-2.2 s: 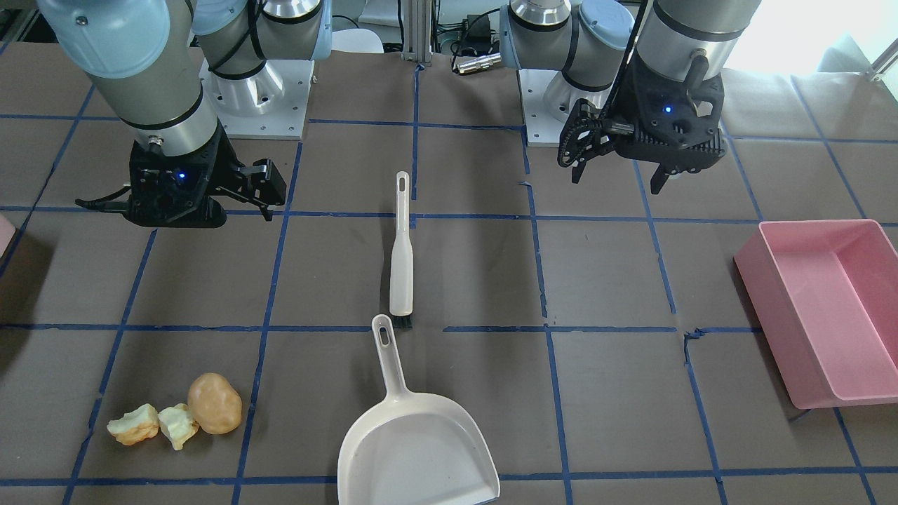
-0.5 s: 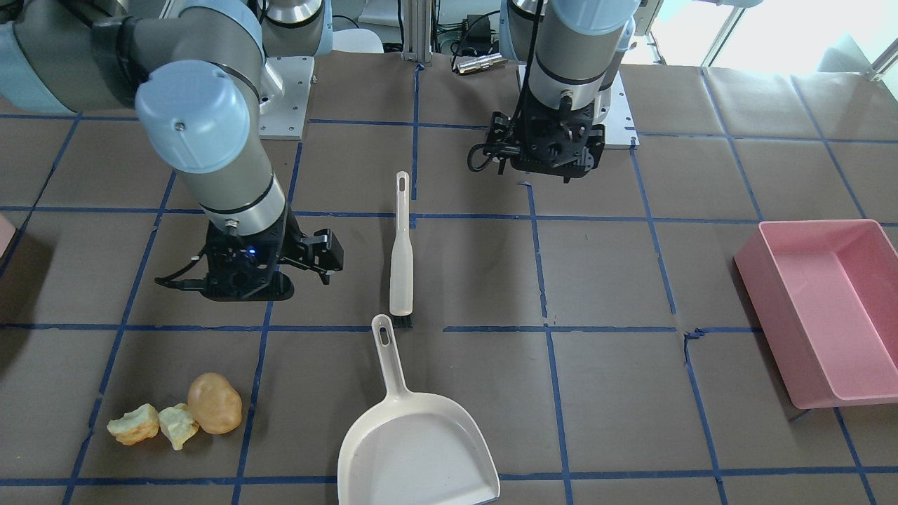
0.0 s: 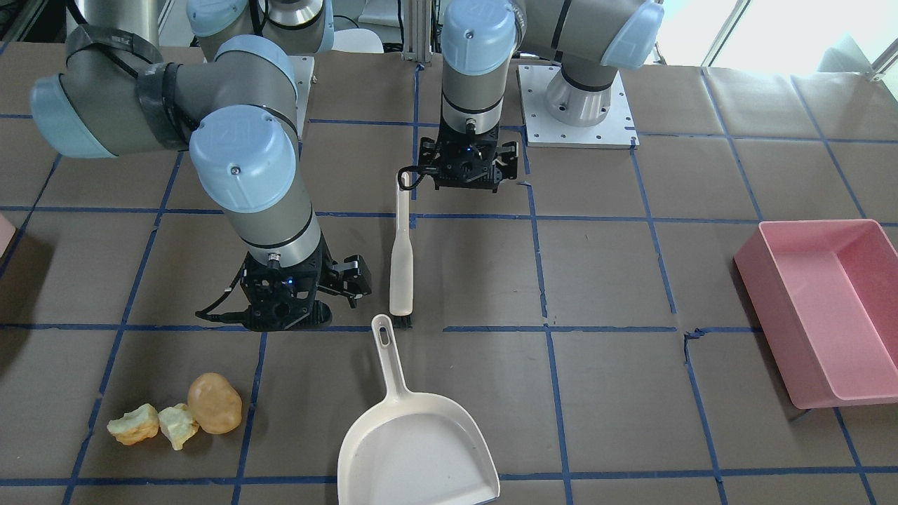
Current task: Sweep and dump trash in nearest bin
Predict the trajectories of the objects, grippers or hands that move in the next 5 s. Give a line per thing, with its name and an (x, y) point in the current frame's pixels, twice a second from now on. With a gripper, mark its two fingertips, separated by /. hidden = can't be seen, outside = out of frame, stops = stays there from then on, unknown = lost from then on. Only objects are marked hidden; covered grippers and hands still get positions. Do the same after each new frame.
white hand brush: (401, 250) (401, 250) (401, 250) (401, 250) (396, 252) (411, 245) (426, 237) (441, 243) (455, 249) (447, 263) (399, 292)
white dustpan: (415, 425) (415, 425) (415, 425) (415, 425) (415, 425) (383, 434) (345, 441) (237, 397) (128, 354) (58, 332) (54, 344)
robot's left gripper: (492, 191)/(440, 188) (433, 213)/(385, 211) (418, 211)/(375, 206) (414, 210)/(385, 206) (405, 208)/(395, 207) (411, 200)/(401, 199) (435, 185)/(424, 185) (455, 186)/(442, 186) (466, 184)/(451, 184) (471, 185)/(457, 185) (472, 192)/(457, 192)
robot's right gripper: (353, 303)/(291, 308) (399, 339)/(341, 345) (423, 351)/(368, 358) (424, 349)/(370, 356) (416, 349)/(380, 353) (402, 355)/(383, 358) (363, 358)/(343, 359) (274, 295)/(251, 297) (113, 240)/(88, 246) outside outside

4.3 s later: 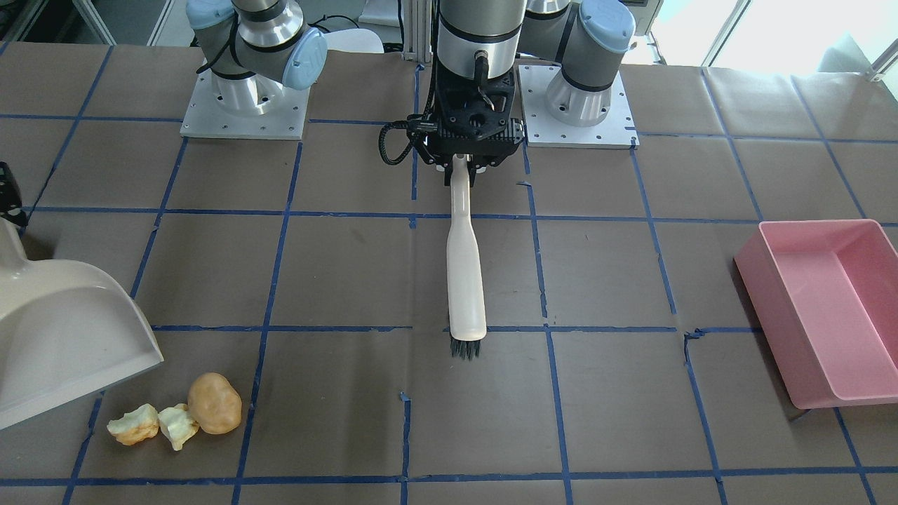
white hand brush: (464, 252) (416, 281) (368, 310) (321, 338) (316, 338) (295, 343) (267, 349) (255, 355) (245, 359) (219, 356) (190, 353)
white dustpan: (59, 327) (55, 340) (51, 352) (48, 365) (50, 381) (60, 385) (74, 385) (79, 384) (82, 383) stops
round brown bun: (215, 403) (215, 403) (215, 403) (215, 403) (215, 403) (215, 403) (215, 403) (213, 403) (207, 402) (177, 397) (138, 390)
pale bread chunk: (133, 424) (133, 424) (133, 424) (133, 424) (133, 424) (133, 424) (133, 424) (133, 424) (131, 426) (119, 443) (109, 459)
pale bread chunk: (177, 425) (177, 425) (177, 425) (177, 425) (177, 425) (177, 425) (177, 425) (177, 425) (175, 427) (162, 440) (152, 450)
robot's left gripper: (467, 184)/(452, 184) (475, 187)/(460, 187) (437, 216)/(423, 215) (346, 266)/(332, 266) (313, 276)/(300, 279) (289, 287)/(277, 292) (270, 290)/(259, 293) (265, 297)/(253, 300) (260, 302)/(249, 304) (250, 304)/(239, 304) (233, 307)/(222, 303)
robot's right gripper: (24, 223)/(0, 231) outside outside outside outside outside (9, 316)/outside (14, 314)/outside (17, 315)/(2, 330) stops

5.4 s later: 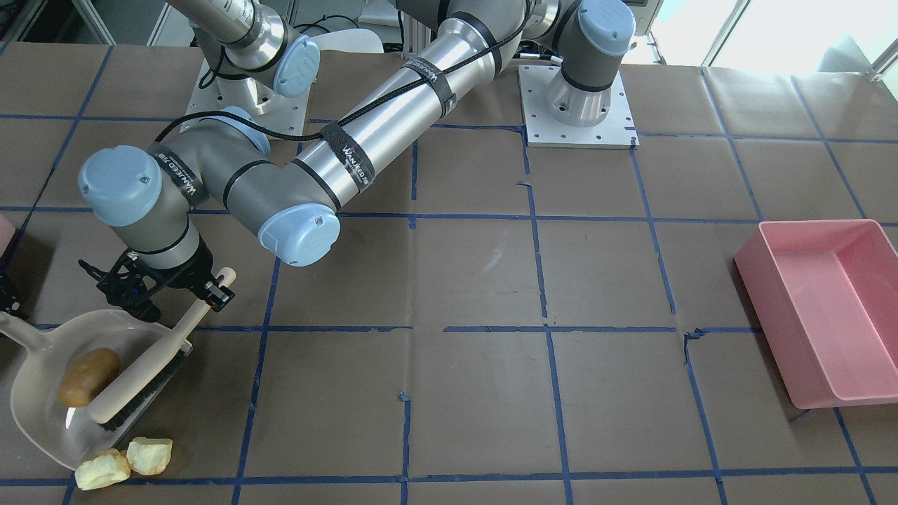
white hand brush: (160, 351) (160, 375) (161, 399) (162, 423) (198, 457) (177, 431) (153, 402) (135, 372) (117, 341) (187, 321) (267, 303)
white dustpan: (88, 386) (88, 387) (88, 388) (88, 389) (79, 394) (73, 398) (67, 401) (67, 401) (67, 401) (63, 404) (59, 407)
round brown bun: (88, 377) (85, 374) (81, 370) (77, 366) (66, 371) (60, 375) (55, 377) (55, 373) (55, 368) (46, 371) (37, 375)
pale bread chunk: (102, 470) (101, 470) (101, 471) (100, 471) (102, 471) (96, 455) (89, 438) (79, 421) (68, 404) (58, 410) (48, 418)
pale bread chunk: (149, 454) hidden hidden hidden (149, 454) (135, 433) (120, 410) (111, 388) (102, 367) (96, 366) (90, 368)
robot's left gripper: (217, 310)/(208, 304) (203, 288)/(194, 282) (208, 315)/(197, 310) (235, 393)/(225, 387) (260, 422)/(250, 415) (247, 409)/(239, 401) (221, 368)/(214, 359) (194, 329)/(187, 321) (184, 309)/(177, 301) (214, 304)/(206, 296) (300, 277)/(290, 270)
robot's right gripper: (22, 318)/(7, 334) (22, 318)/(7, 334) (22, 319)/(7, 334) (23, 321)/(8, 337) (13, 326)/outside outside outside outside outside outside outside

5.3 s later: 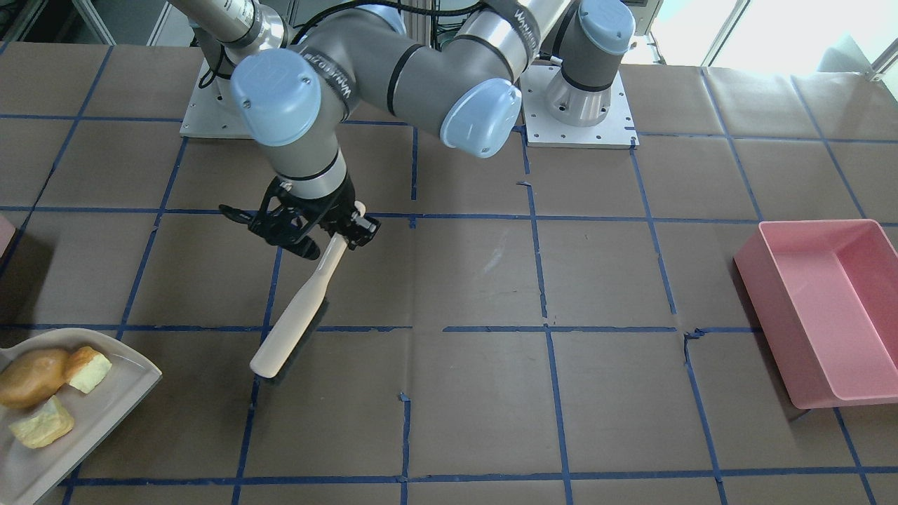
white hand brush: (309, 293) (351, 272) (393, 252) (411, 245) (412, 249) stops
robot's left gripper: (356, 243)/(345, 238) (418, 190)/(407, 188) (425, 192)/(415, 191) (421, 199)/(411, 199) (421, 203)/(411, 203) (421, 206)/(411, 206) (432, 206)/(402, 205) (437, 205)/(396, 204) (441, 217)/(390, 214) (509, 211)/(446, 204) (582, 195)/(512, 187)

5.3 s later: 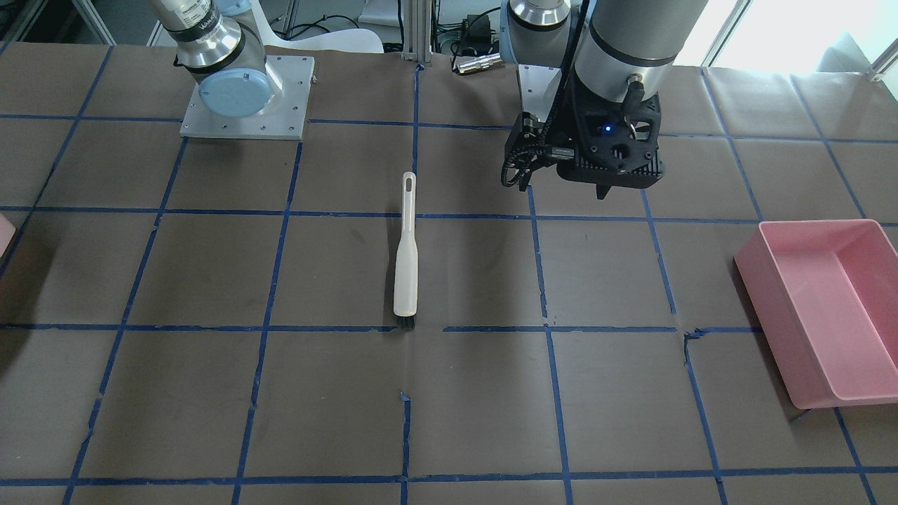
robot's left gripper: (603, 190)/(532, 184) (610, 167)/(543, 156) stops

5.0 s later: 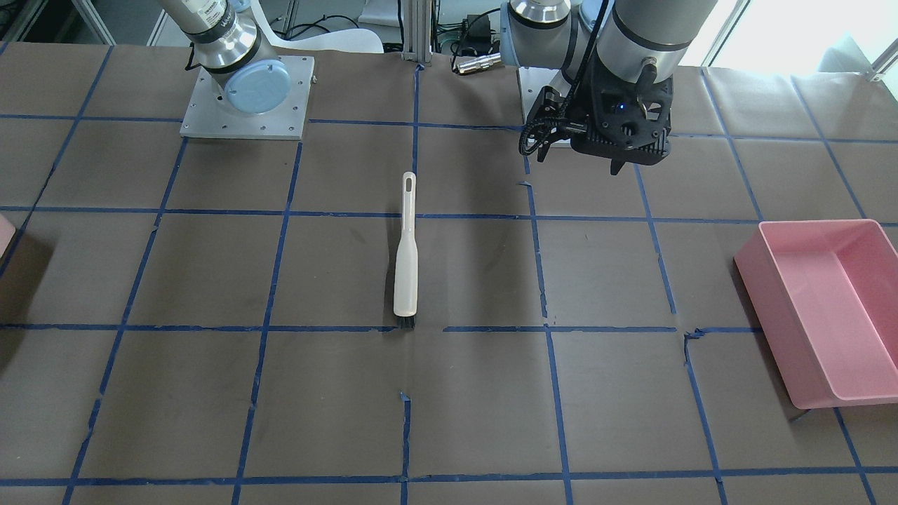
white dustpan: hidden hidden hidden (4, 316) (66, 342) (223, 383) (319, 409) (375, 424) (421, 436) stops
robot's right gripper: outside outside outside outside (95, 250)/(74, 255) (252, 281)/(231, 285) (372, 330)/(353, 333) (415, 357)/(396, 360) (419, 360)/(401, 362) (431, 362)/(392, 365) (419, 366)/(359, 370)

